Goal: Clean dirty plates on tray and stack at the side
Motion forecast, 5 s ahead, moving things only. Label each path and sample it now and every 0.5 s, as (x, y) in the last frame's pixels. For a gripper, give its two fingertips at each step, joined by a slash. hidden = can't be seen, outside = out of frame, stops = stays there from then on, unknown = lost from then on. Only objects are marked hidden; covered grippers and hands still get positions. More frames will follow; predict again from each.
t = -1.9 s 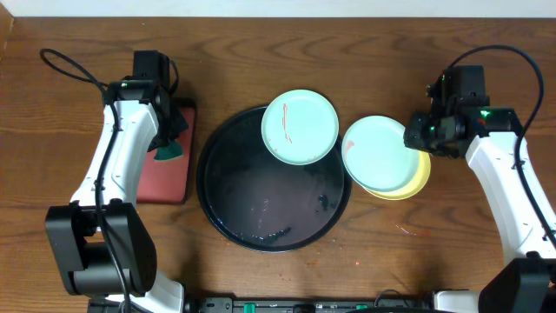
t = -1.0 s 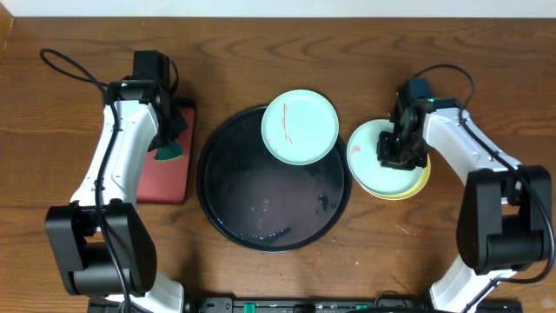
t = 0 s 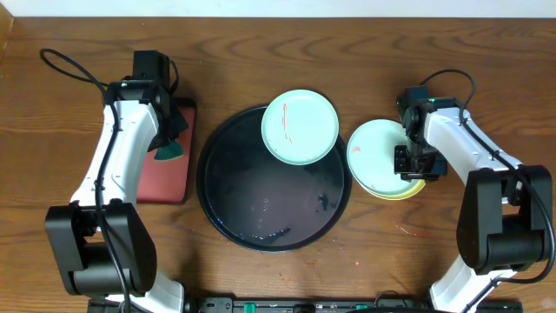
mint green plate: (300, 127) (300, 127) (300, 127) (300, 127) (300, 127) (300, 127) (299, 127) (297, 137) (289, 155) (281, 167) (278, 170)
green and yellow sponge: (168, 143) (168, 143) (168, 143) (168, 143) (168, 142) (168, 140) (168, 140) (177, 142) (205, 147) (234, 156) (255, 168)
robot's left gripper: (160, 135)/(163, 134) (160, 135)/(163, 134) (160, 135)/(163, 134) (160, 135)/(163, 134) (160, 134)/(163, 133) (160, 132)/(163, 131) (160, 132)/(163, 131) (163, 135)/(166, 134) (217, 138)/(219, 138) (239, 144)/(241, 144) (257, 162)/(260, 161)
robot's right gripper: (412, 180)/(424, 180) (385, 148)/(397, 150) (371, 150)/(383, 151) (379, 161)/(392, 162) (369, 122)/(389, 123) (318, 98)/(341, 93) (325, 114)/(339, 110) (329, 126)/(329, 126) (323, 142)/(323, 142) (316, 159)/(316, 159) (311, 159)/(311, 159)

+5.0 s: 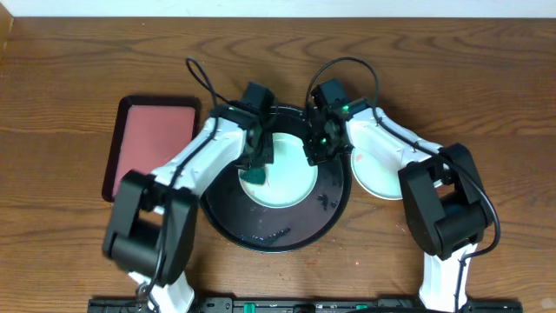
mint green plate: (278, 170) (276, 171) (274, 171) (271, 170) (271, 170) (271, 170) (282, 159) (300, 139) (313, 117) (320, 117) (330, 124)
green and yellow sponge: (255, 168) (265, 174) (267, 173) (252, 180) (255, 169) (232, 147) (218, 135) stops
robot's left gripper: (257, 162)/(260, 161) (283, 171)/(285, 172) (252, 160)/(254, 160) (260, 176)/(262, 176) (260, 155)/(263, 155) (230, 132)/(233, 132) (212, 123)/(215, 123) stops
robot's right gripper: (311, 159)/(311, 159) (309, 160)/(309, 160) (306, 162)/(306, 162) (305, 162)/(305, 162) (305, 162)/(305, 162) (305, 162)/(305, 162) (313, 160)/(313, 160) (336, 125)/(336, 125) (343, 116)/(343, 116) (344, 116)/(344, 116) (359, 126)/(359, 126)

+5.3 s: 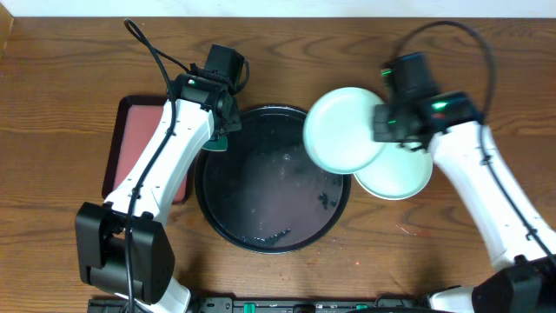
mint green plate: (345, 130) (393, 141) (391, 161) stops
green and yellow sponge: (216, 135) (211, 136) (199, 139) (150, 135) (163, 148) stops
robot's left gripper: (212, 123)/(215, 123) (212, 123)/(215, 123) (194, 128)/(197, 128) (146, 125)/(149, 124) (143, 141)/(170, 137) (123, 93)/(166, 87) (105, 93)/(152, 85) stops
robot's right gripper: (394, 127)/(394, 127) (443, 156)/(443, 156) (414, 154)/(435, 160) (361, 140)/(394, 139) (360, 142)/(396, 140) (388, 107)/(436, 103) (442, 135)/(506, 127) (449, 148)/(513, 146) (428, 164)/(482, 162) (413, 176)/(460, 176) (410, 178)/(456, 178)

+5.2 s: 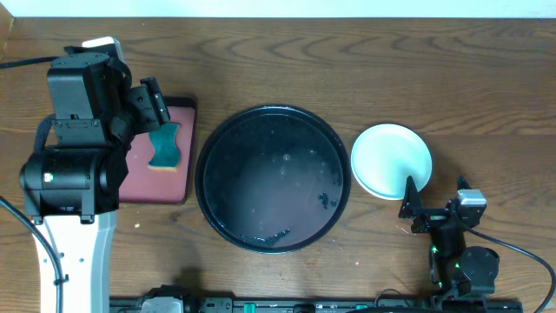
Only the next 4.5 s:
robot's left gripper: (105, 93)/(153, 85) (107, 92)/(155, 85) (113, 148)/(159, 140) (129, 167)/(171, 160) (136, 182)/(175, 177) stops

